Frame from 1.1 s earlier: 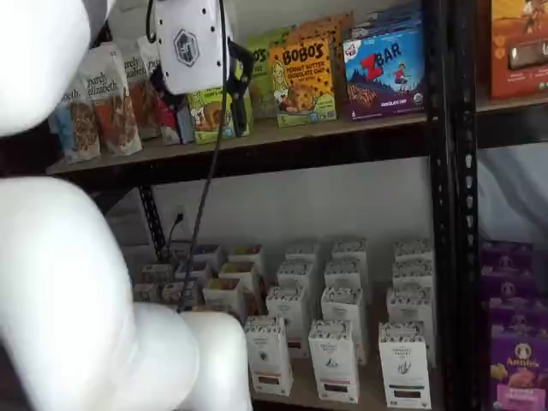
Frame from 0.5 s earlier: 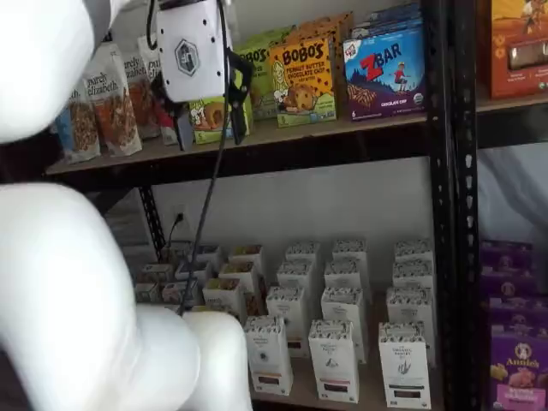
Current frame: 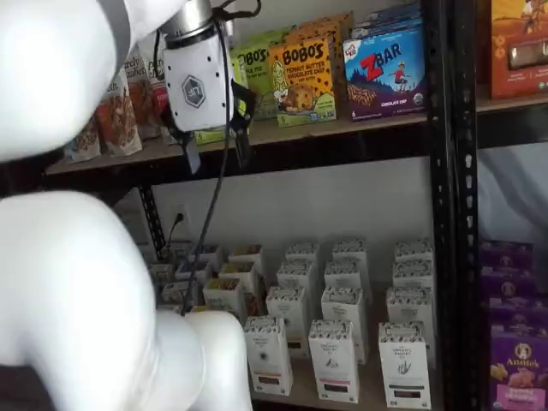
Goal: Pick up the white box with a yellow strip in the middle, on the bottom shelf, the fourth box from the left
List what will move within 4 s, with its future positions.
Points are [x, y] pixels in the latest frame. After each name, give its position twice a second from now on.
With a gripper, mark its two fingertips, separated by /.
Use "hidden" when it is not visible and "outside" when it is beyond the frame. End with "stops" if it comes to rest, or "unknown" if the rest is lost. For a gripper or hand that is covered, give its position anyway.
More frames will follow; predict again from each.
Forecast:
white gripper with black fingers: [193, 174]/[243, 168] [198, 199]/[246, 193] [201, 224]/[247, 220] [202, 245]/[244, 242] [198, 262]/[239, 260] [198, 281]/[237, 279] [202, 295]/[240, 294] [208, 309]/[244, 307] [211, 320]/[246, 319]

